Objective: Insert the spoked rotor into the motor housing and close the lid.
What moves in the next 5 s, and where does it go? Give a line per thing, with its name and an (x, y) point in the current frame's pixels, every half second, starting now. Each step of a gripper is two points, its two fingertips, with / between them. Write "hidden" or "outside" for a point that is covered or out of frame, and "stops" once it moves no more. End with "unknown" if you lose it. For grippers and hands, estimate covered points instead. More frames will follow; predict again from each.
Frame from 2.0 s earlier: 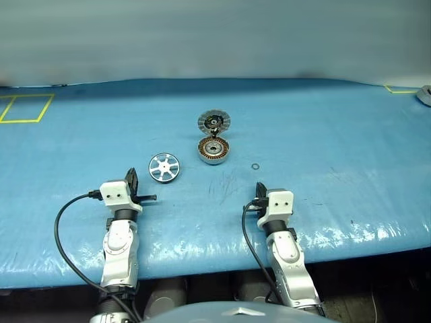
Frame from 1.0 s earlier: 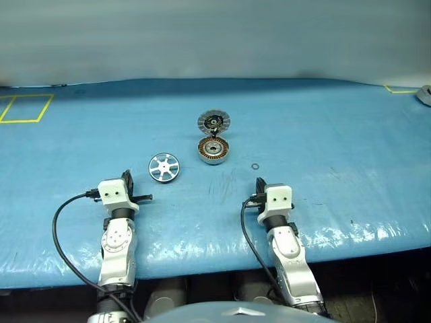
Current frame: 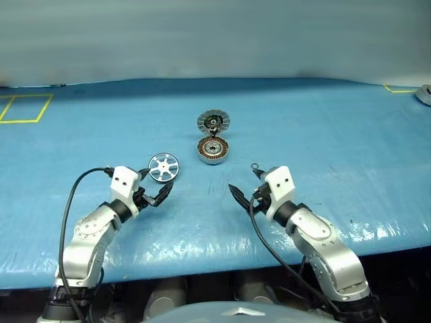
motor housing with copper coils: (213, 150) (212, 150) (211, 150) (211, 150) (206, 177) (201, 196) stops
round metal housing lid: (213, 122) (212, 121) (212, 121) (212, 121) (209, 147) (206, 166) (205, 167) stops
left gripper: (150, 169)/(173, 182) (166, 181)/(187, 197) (168, 185)/(189, 203) (169, 182)/(191, 200) (163, 182)/(185, 199) (161, 182)/(183, 198) (164, 179)/(186, 197) (168, 176)/(190, 195) (172, 185)/(193, 205) (176, 194)/(196, 215) (176, 196)/(195, 218)
right gripper: (228, 184)/(253, 170) (213, 162)/(227, 145) (203, 164)/(216, 144) (203, 161)/(213, 148) (198, 186)/(208, 174) (192, 209)/(203, 194) (214, 195)/(228, 185) (242, 178)/(260, 174) (246, 178)/(257, 175) (249, 178)/(254, 176) (237, 190)/(240, 189)

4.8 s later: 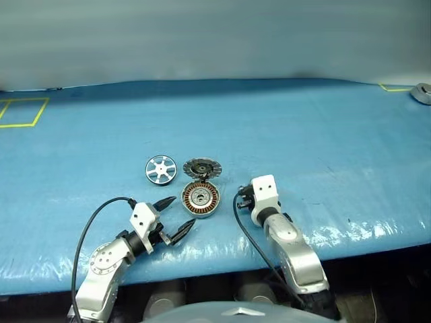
left gripper: (176, 196)/(196, 219) (174, 194)/(194, 216) (172, 192)/(192, 213) stops
right gripper: (244, 189)/(247, 188) (226, 191)/(229, 190) (208, 193)/(211, 192) (192, 194)/(195, 192) (191, 197)/(194, 195) (195, 197)/(198, 195) stops

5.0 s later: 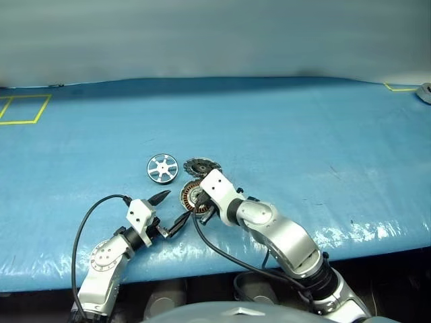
spoked rotor: (162, 168) (162, 168) (162, 168) (162, 168) (162, 168) (161, 168) (159, 168) (159, 168) (160, 167) (175, 169) (190, 179)
left gripper: (171, 190)/(191, 211) (170, 190)/(190, 211) (159, 184)/(182, 199) (160, 173)/(175, 188) (162, 162)/(168, 177) (161, 160)/(164, 173) (159, 162)/(161, 173) (158, 162)/(159, 172) (158, 161)/(158, 171) (173, 163)/(171, 173) (189, 171)/(187, 182)
right gripper: (197, 198)/(200, 195) (194, 196)/(197, 194) (197, 197)/(200, 194) (206, 199)/(209, 196) (215, 201)/(217, 198) (217, 205)/(220, 202) stops

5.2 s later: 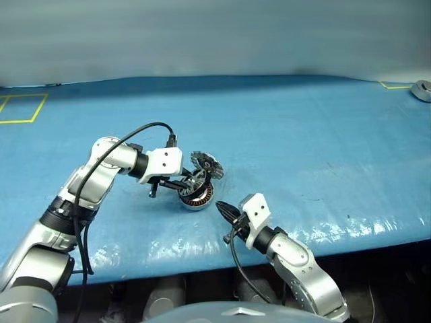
spoked rotor: (194, 184) (191, 184) (190, 184) (194, 191) (199, 198) (199, 201) (199, 201) (199, 201) (201, 199) stops
left gripper: (193, 176)/(191, 187) (190, 176)/(187, 186) (189, 177)/(186, 187) (194, 178)/(191, 190) (198, 178)/(195, 194) (200, 180)/(198, 196) stops
right gripper: (215, 203)/(218, 201) (218, 203)/(221, 201) (217, 204)/(220, 202) (218, 203)/(221, 201) (219, 201)/(222, 200) (234, 199)/(237, 196) (201, 209)/(209, 197) (196, 219)/(205, 206) (200, 214)/(212, 199) (201, 212)/(215, 195) (201, 212)/(215, 195)

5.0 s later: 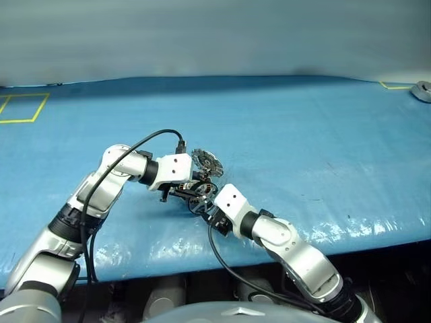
round metal housing lid: (207, 163) (207, 163) (201, 162) (204, 162) (204, 160) (205, 162) (204, 162) (202, 166) (199, 173) (197, 179) (197, 189)
spoked rotor: (203, 198) (205, 196) (228, 195) (205, 191) (204, 187) (206, 187) (202, 189) (200, 190) (199, 191) (198, 192) hidden
left gripper: (203, 179)/(201, 196) (205, 180)/(203, 198) (206, 177)/(206, 194) (187, 185)/(192, 200) (176, 195)/(185, 205) (175, 195)/(185, 204) (177, 196)/(186, 206) (177, 198)/(186, 207) (178, 200)/(187, 209) (178, 202)/(188, 212) (181, 202)/(191, 211)
right gripper: (201, 212)/(215, 195) (207, 204)/(212, 196) (229, 205)/(235, 194) (207, 201)/(214, 190) (208, 196)/(214, 184) (211, 195)/(216, 184) (214, 199)/(219, 183) (209, 194)/(214, 179) (200, 183)/(205, 174) (192, 173)/(195, 169) (189, 194)/(191, 192)

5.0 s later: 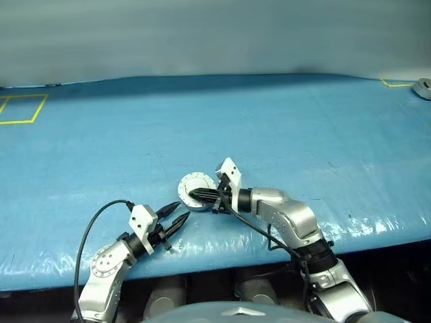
left gripper: (181, 202)/(191, 211) (181, 203)/(190, 212) (181, 202)/(191, 211) (182, 201)/(191, 211) (182, 201)/(191, 211) (182, 201)/(191, 211) (177, 197)/(187, 206) (158, 175)/(169, 178) (181, 178)/(185, 179) (180, 181)/(182, 182) (181, 182)/(185, 184)
right gripper: (189, 194)/(191, 192) (182, 187)/(197, 173) (182, 196)/(204, 176) (186, 196)/(203, 177) stops

